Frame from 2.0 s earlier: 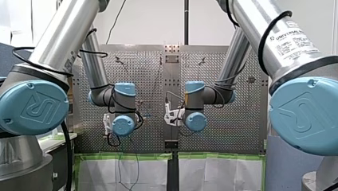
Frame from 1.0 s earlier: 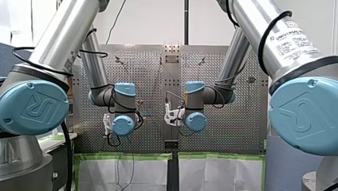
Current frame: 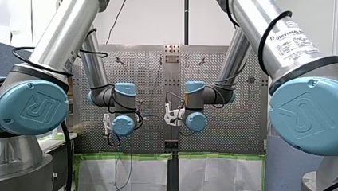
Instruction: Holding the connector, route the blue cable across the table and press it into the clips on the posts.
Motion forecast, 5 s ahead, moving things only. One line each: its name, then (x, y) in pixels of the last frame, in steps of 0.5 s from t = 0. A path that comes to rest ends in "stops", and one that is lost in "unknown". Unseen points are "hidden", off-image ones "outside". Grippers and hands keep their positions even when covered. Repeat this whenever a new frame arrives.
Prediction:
robot's left gripper: (138, 115) (138, 115) (138, 115) (138, 115) (138, 115) (138, 115) (138, 115) (136, 119) (136, 119) (136, 119) (129, 121)
robot's right gripper: (181, 114) (181, 114) (181, 114) (181, 114) (181, 114) (181, 114) (180, 115) (179, 132) (179, 133) (179, 133) (177, 119)

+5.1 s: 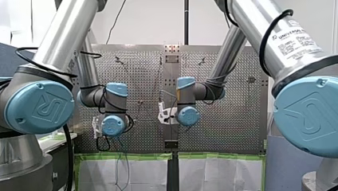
blue cable with connector: (125, 146) (125, 139) (119, 134) (114, 129) (108, 122) (103, 118) (101, 119) stops
robot's left gripper: (128, 119) (127, 102) (123, 84) (115, 76) (114, 59) (109, 51) (109, 59) (113, 60) (109, 58) stops
robot's right gripper: (175, 115) (165, 92) (156, 82) (150, 80) (146, 71) (145, 64) (143, 62) (140, 62) (140, 50) (137, 51) (137, 59)

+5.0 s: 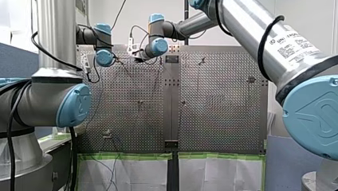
blue cable with connector: (100, 119) (100, 119) (101, 120) (102, 120) (104, 121) (104, 120) (104, 120) (105, 120) (106, 120) (108, 119) (109, 120)
robot's left gripper: (108, 58) (107, 58) (106, 59) (109, 62) (107, 65) (104, 67) (102, 64) (105, 67) (107, 64) (115, 51) (124, 52)
robot's right gripper: (137, 59) (138, 60) (138, 59) (142, 58) (146, 58) (147, 57) (146, 56) (146, 56) (149, 57) stops

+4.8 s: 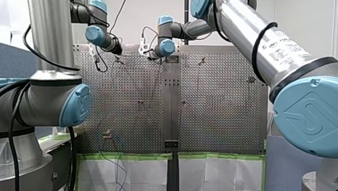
blue cable with connector: (109, 119) (109, 122) (110, 123) (110, 124) (110, 124) (113, 128) (117, 133) (120, 138) (121, 140) stops
robot's left gripper: (121, 49) (127, 56) (131, 56) (130, 57) (128, 60) (126, 67) (126, 76) (129, 89) (130, 95) (132, 102) (132, 104)
robot's right gripper: (149, 57) (149, 57) (150, 57) (150, 57) (149, 58) (148, 63) (149, 76) (152, 87) (152, 95) (154, 101) (155, 103)

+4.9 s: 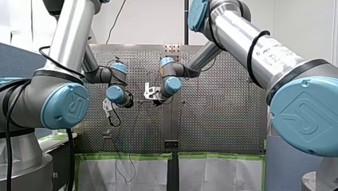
blue cable with connector: (122, 140) (123, 139) (123, 137) (123, 135) (123, 132) (122, 128) (123, 122) (125, 113) (125, 109) stops
robot's left gripper: (132, 103) (131, 103) (130, 104) (131, 100) (131, 102) (127, 102) (134, 93) (151, 89) (157, 95) (155, 104) (154, 98)
robot's right gripper: (155, 103) (157, 103) (160, 102) (162, 100) (163, 100) (165, 100) (166, 100) (169, 100) stops

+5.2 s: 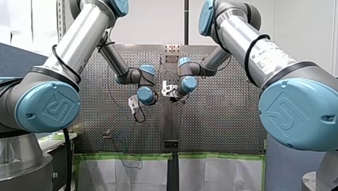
blue cable with connector: (125, 109) (125, 109) (125, 108) (126, 105) (127, 102) (128, 98) (129, 94) stops
robot's left gripper: (154, 99) (153, 103) (153, 102) (156, 91) (156, 80) (155, 66) (154, 51) (156, 57) (150, 62) (153, 62) (153, 71)
robot's right gripper: (171, 100) (171, 100) (172, 98) (177, 83) (178, 76) (182, 69) (180, 52) (179, 59) (179, 58) (181, 61) (185, 59)

